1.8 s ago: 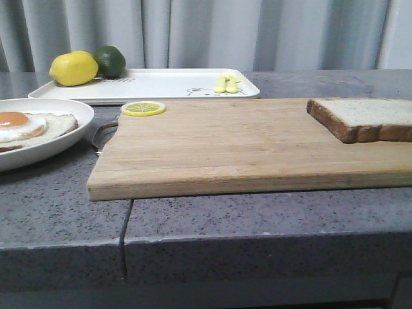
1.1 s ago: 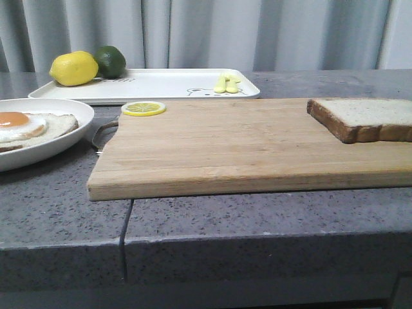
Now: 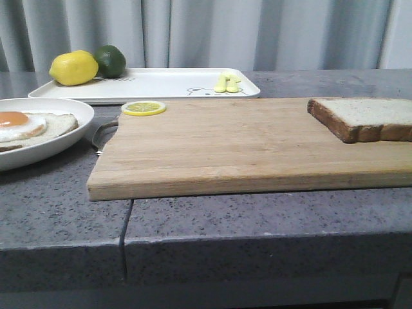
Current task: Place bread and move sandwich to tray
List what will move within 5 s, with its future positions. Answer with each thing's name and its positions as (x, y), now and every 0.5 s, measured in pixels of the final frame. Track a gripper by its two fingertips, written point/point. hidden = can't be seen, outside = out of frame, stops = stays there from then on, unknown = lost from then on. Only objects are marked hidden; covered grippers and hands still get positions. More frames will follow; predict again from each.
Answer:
bread slice: (368, 119) (368, 119) (368, 119) (368, 119) (368, 119) (368, 119) (368, 119) (368, 119) (368, 119) (370, 113) (369, 109)

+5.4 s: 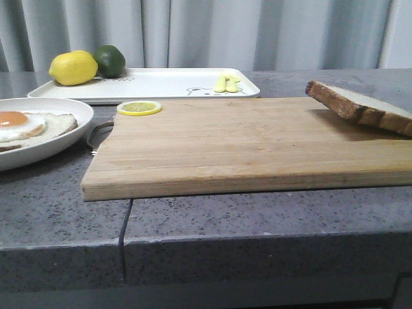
bread slice: (367, 109) (364, 109) (359, 77) hidden (183, 0) (134, 28) (88, 40) (46, 46) (29, 80) (22, 83) (16, 87)
right gripper: outside outside outside outside outside (181, 6)/(187, 15) (147, 15)/(152, 23) (104, 25)/(109, 33) (80, 57)/(85, 65) (69, 61)/(75, 70) (59, 65)/(65, 75)

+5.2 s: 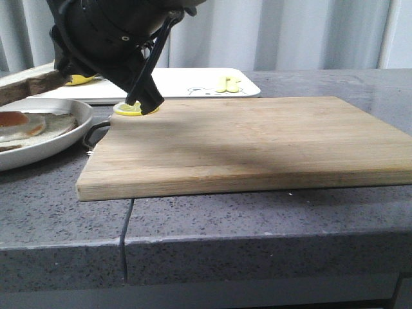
bread slice: (13, 88) (15, 94) (16, 101) (17, 103) stops

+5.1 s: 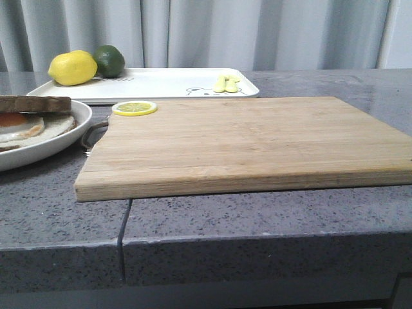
bread slice: (19, 104) (19, 104) (19, 104) (20, 104) (17, 101) (17, 74) (28, 22) hidden hidden (110, 11) (131, 33)
white plate with egg on toast: (19, 134) (19, 134) (19, 134) (19, 134) (18, 130) (21, 104) (34, 51) (42, 0) (72, 5) (110, 32) (130, 53)
left gripper: outside outside outside outside outside outside outside outside outside (57, 47)/(60, 35) (81, 66)/(84, 55)

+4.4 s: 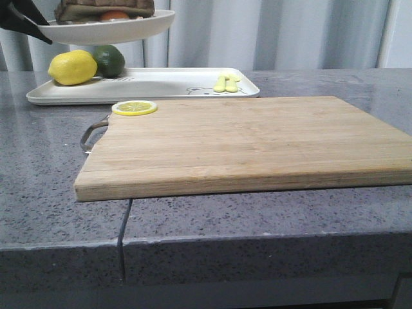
bread slice: (105, 6) (129, 30) (136, 46) (140, 57) (142, 60) (141, 61) (141, 61) stops
white plate with egg on toast: (105, 27) (128, 50) (137, 65) (140, 76) (143, 78) (141, 79) (141, 79) (143, 81) stops
left gripper: (52, 43)/(54, 30) (79, 63)/(82, 52) (89, 77)/(92, 67) (93, 87)/(97, 78) (96, 89)/(100, 79) (94, 90)/(99, 80) (94, 90)/(99, 80) (91, 92)/(106, 77) (80, 79)/(100, 63) (67, 62)/(89, 46) outside

